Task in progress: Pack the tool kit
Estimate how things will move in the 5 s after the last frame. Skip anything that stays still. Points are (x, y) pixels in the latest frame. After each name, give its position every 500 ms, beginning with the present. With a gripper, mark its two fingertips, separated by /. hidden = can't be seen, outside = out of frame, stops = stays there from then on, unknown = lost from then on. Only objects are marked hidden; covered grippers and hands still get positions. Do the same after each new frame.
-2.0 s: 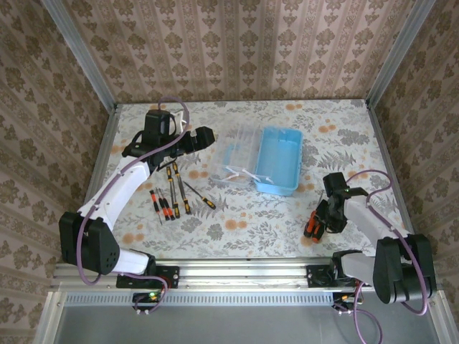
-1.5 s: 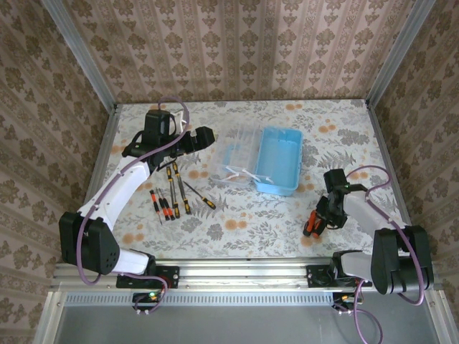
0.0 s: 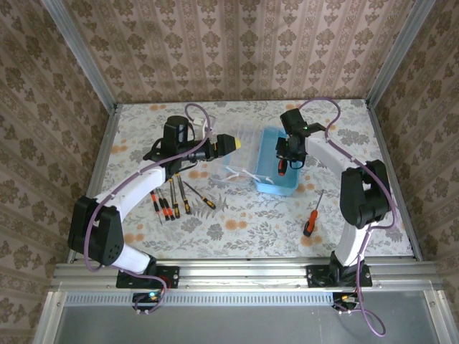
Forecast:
orange and black screwdriver: (313, 217) (313, 217) (313, 217) (313, 217) (313, 217) (313, 217) (311, 212) (297, 179) (284, 153) (277, 156) (268, 159)
robot's left gripper: (228, 150)/(240, 145) (226, 149)/(238, 145) (225, 149)/(237, 145) (195, 147)/(212, 138) (188, 149)/(206, 139) (188, 149)/(206, 139) (188, 149)/(206, 139) (182, 148)/(199, 137) (178, 147)/(196, 135) stops
robot's right gripper: (282, 155)/(286, 156) (278, 159)/(283, 161) (277, 158)/(284, 160) (289, 150)/(299, 153) (307, 200)/(322, 206) (306, 216)/(316, 220) (307, 212)/(311, 213) (298, 164)/(302, 166) (281, 154)/(285, 155) (276, 156)/(280, 158) (276, 154)/(283, 157)

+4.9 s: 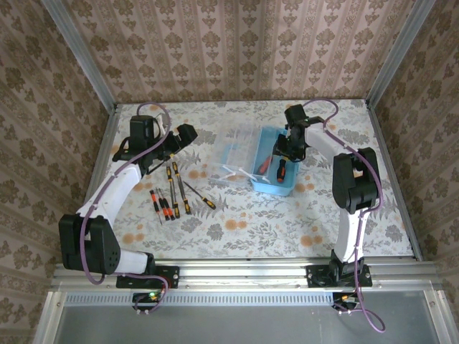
thin file with black and yellow handle: (201, 196) (201, 196) (201, 196) (201, 196) (201, 196) (200, 195) (199, 186) (238, 140) (258, 142) (258, 149) (257, 155)
robot's left gripper: (179, 147)/(196, 134) (172, 144)/(187, 130) (157, 142)/(171, 126) (149, 142)/(161, 124) (151, 143)/(162, 125) (152, 143)/(163, 125) (152, 142)/(163, 125) (177, 145)/(191, 131) (186, 148)/(205, 139) (181, 148)/(200, 140) (181, 149)/(200, 140)
robot's right gripper: (276, 154)/(283, 157) (266, 146)/(274, 148) (236, 166)/(247, 164) (203, 193)/(211, 187) (205, 202)/(213, 195) (206, 203)/(210, 199) (204, 192)/(207, 190) (238, 156)/(242, 155) (261, 152)/(265, 153) (257, 158)/(261, 160) (254, 158)/(261, 161)

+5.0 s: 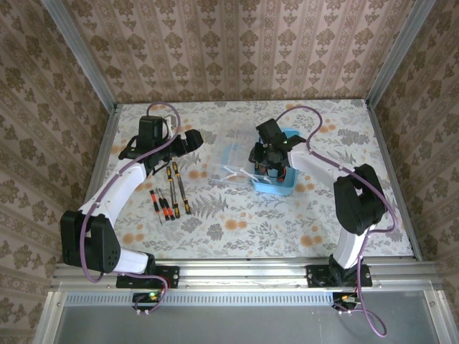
file with black and yellow handle: (184, 196) (184, 196) (184, 196) hidden hidden (193, 162) (232, 152) (252, 150) (263, 146) (272, 144) (267, 152)
robot's left gripper: (181, 149)/(200, 140) (175, 152)/(194, 146) (186, 197)/(204, 194) (184, 208)/(197, 206) (188, 208)/(191, 207) (192, 184)/(196, 184) (226, 173)/(229, 174) (243, 175)/(246, 175) (241, 169)/(257, 174) (198, 168)/(217, 169) (187, 186)/(207, 186)
robot's right gripper: (254, 158)/(261, 160) (264, 153)/(273, 156) (272, 158)/(282, 160) (274, 161)/(284, 164) (274, 161)/(284, 163) (270, 162)/(280, 164) (255, 152)/(264, 155) (247, 151)/(251, 153) (251, 148)/(251, 149) (271, 137)/(271, 137) (263, 144)/(265, 145)

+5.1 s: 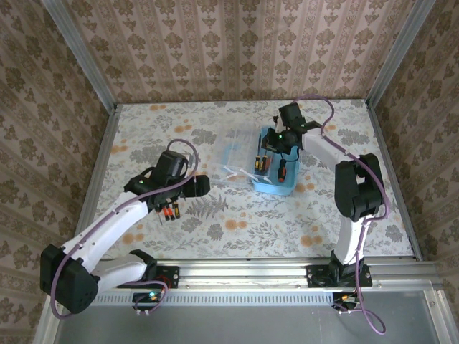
file with black and yellow handle: (175, 201) (175, 201) (175, 201) (175, 201) (178, 199) (190, 188) (215, 170) (242, 161) (256, 153) (268, 142) (261, 147)
robot's left gripper: (186, 186)/(206, 185) (178, 186)/(198, 183) (172, 201)/(187, 198) (172, 208)/(182, 206) (176, 207)/(179, 207) (182, 193)/(184, 193) (218, 181)/(220, 181) (240, 178)/(242, 178) (235, 172)/(249, 177) (201, 175)/(216, 177) (196, 180)/(212, 181)
robot's right gripper: (263, 146)/(265, 146) (263, 142)/(269, 145) (273, 148)/(279, 151) (275, 154)/(281, 156) (275, 154)/(282, 157) (276, 153)/(282, 156) (251, 151)/(260, 155) (240, 156)/(245, 158) (247, 151)/(248, 151) (266, 131)/(267, 132) (259, 137)/(259, 138)

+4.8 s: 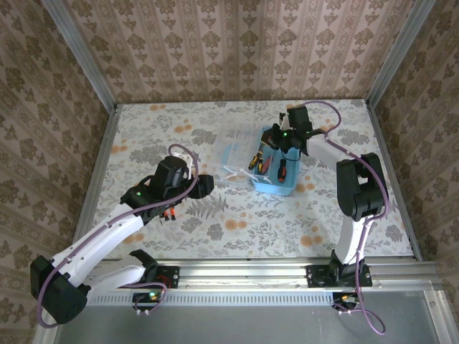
file with black and yellow handle: (263, 147) (258, 147) (251, 147) stops
flat file with black and yellow handle: hidden hidden hidden (171, 184) (171, 184) (171, 184) (171, 185) (173, 185) (186, 175) (205, 166) (225, 161)
robot's left gripper: (196, 180)/(211, 181) (197, 181)/(212, 181) (199, 180)/(213, 181) (197, 180)/(212, 181) (158, 189)/(173, 183) (165, 172)/(174, 169) (164, 174)/(170, 171) (167, 172)/(169, 171) (166, 149)/(168, 148) (207, 146)/(210, 145) (215, 142)/(218, 142)
robot's right gripper: (261, 139)/(261, 140) (255, 135)/(256, 135) (253, 135)/(256, 139) (255, 134)/(259, 137) (263, 147)/(270, 150) (263, 153)/(270, 156) (263, 153)/(270, 156) (264, 152)/(271, 155) (258, 156)/(265, 158) (219, 178)/(228, 176) (218, 177)/(219, 177)

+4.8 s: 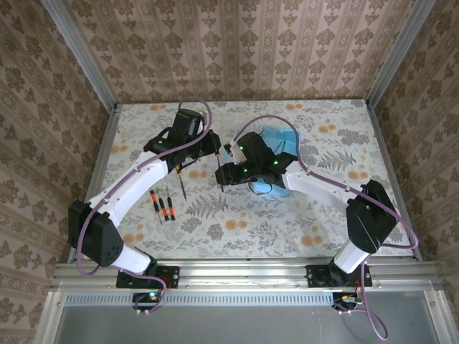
flat file with black and yellow handle: (219, 163) (235, 157) (252, 151) (268, 145) (267, 147) (266, 149) stops
pointed file with black and yellow handle: (179, 179) (179, 179) (179, 179) (179, 179) (179, 179) (179, 179) (179, 179) (180, 179) (180, 180) (188, 175) (202, 168)
robot's left gripper: (215, 144)/(218, 143) (211, 142)/(224, 137) (183, 147)/(200, 140) (177, 164)/(193, 157) (176, 164)/(193, 157) (173, 168)/(190, 160) (171, 162)/(184, 157) (175, 166)/(184, 164) (176, 168)/(179, 168) (180, 157)/(183, 156) (194, 142)/(196, 141)
robot's right gripper: (216, 178)/(223, 177) (220, 174)/(220, 174) (257, 156)/(257, 156) (264, 159)/(264, 159) (263, 157)/(266, 158) (264, 148)/(271, 150) (267, 160)/(276, 162) (266, 160)/(276, 162) (265, 160)/(276, 162) (265, 160)/(277, 162) (255, 165)/(265, 166)

